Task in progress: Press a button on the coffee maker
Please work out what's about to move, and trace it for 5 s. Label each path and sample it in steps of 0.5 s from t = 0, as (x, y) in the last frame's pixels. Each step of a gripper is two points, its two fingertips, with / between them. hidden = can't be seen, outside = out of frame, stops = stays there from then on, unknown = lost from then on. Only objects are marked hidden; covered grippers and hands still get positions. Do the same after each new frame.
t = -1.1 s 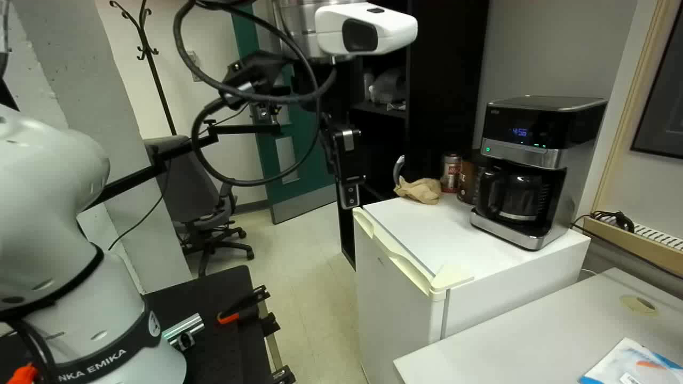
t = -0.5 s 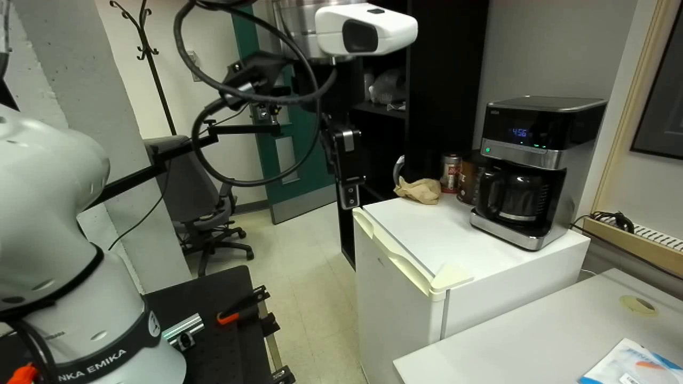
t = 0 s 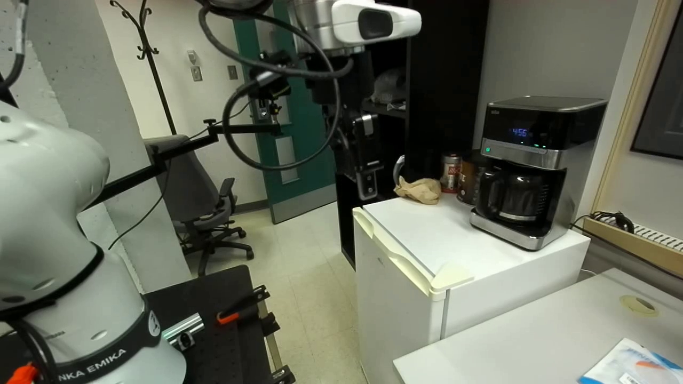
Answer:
gripper: (368, 200)/(346, 176) (456, 162)/(411, 163) (532, 153)/(503, 159) (541, 145)/(540, 145) (533, 148)/(532, 149) (529, 159)/(529, 159) (532, 159)/(532, 159) (534, 156)/(533, 156) (536, 158)/(536, 158) (530, 164)/(530, 164) (497, 175)/(497, 175)

